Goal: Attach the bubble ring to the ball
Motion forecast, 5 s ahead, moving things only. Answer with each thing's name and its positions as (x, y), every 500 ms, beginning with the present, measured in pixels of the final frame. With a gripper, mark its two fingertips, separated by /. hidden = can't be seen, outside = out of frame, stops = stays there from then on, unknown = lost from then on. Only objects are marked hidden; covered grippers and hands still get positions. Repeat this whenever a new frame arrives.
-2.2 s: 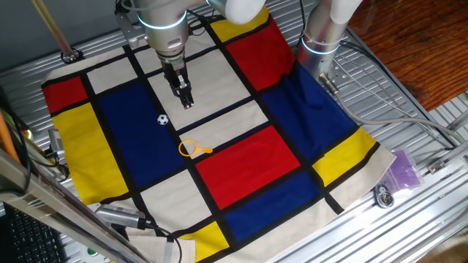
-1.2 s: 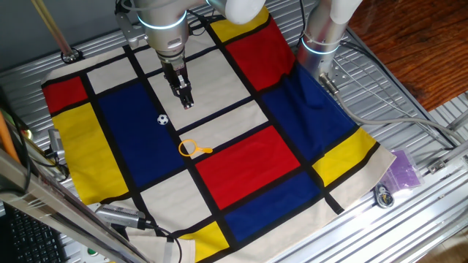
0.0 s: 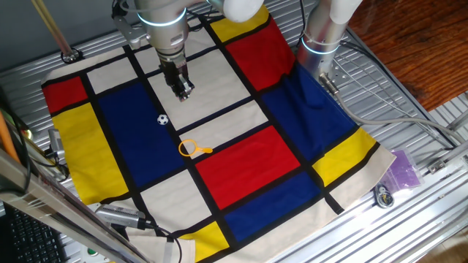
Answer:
gripper: (184, 100)/(179, 94) (180, 98)/(180, 98) (180, 104)/(180, 104) (185, 112)/(185, 112) (193, 123)/(193, 123) (195, 127)/(195, 127) (197, 133)/(197, 133) stops

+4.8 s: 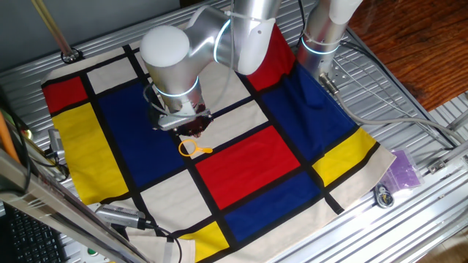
gripper: (197, 135)/(197, 135) (197, 135)/(197, 135) (199, 138)/(199, 138) (201, 144)/(201, 144) (204, 145)/(201, 150) (205, 146)/(202, 151) (206, 146)/(203, 153) stops

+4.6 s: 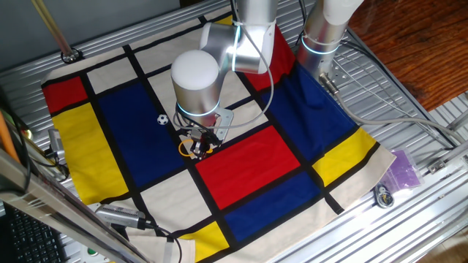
orange bubble ring wand: (195, 149) (195, 149) (195, 149) (195, 149) (195, 149) (194, 148) (192, 144) (187, 136) (181, 129) (176, 128) (175, 126)
gripper: (208, 144)/(204, 155) (208, 146)/(204, 156) (208, 146)/(205, 156) (208, 147)/(204, 157) (207, 150)/(206, 154) (207, 149)/(205, 153) (204, 145)/(202, 148) (197, 135)/(195, 138) (192, 130)/(190, 133) (188, 132)/(185, 135) (188, 132)/(185, 135)

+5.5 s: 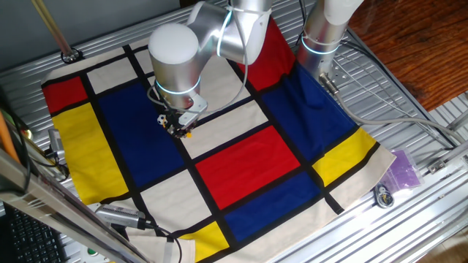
orange bubble ring wand: (176, 126) (177, 126) (178, 125) (172, 124) (166, 123) (162, 121) (163, 120) (164, 122) (166, 123) stops
gripper: (188, 132)/(185, 135) (188, 132)/(185, 135) (188, 132)/(185, 134) (181, 131)/(178, 133) (175, 128)/(172, 130) (173, 128)/(170, 130) (173, 128)/(170, 130) (174, 127)/(171, 130) (177, 129)/(174, 132) stops

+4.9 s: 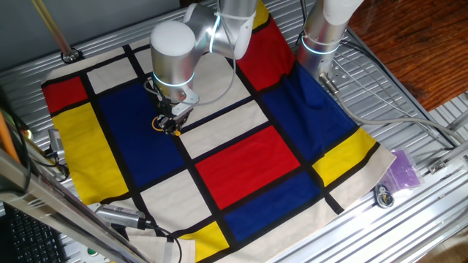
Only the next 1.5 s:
gripper: (178, 130)/(174, 133) (177, 127)/(174, 129) (177, 124)/(177, 124) (186, 126)/(186, 126)

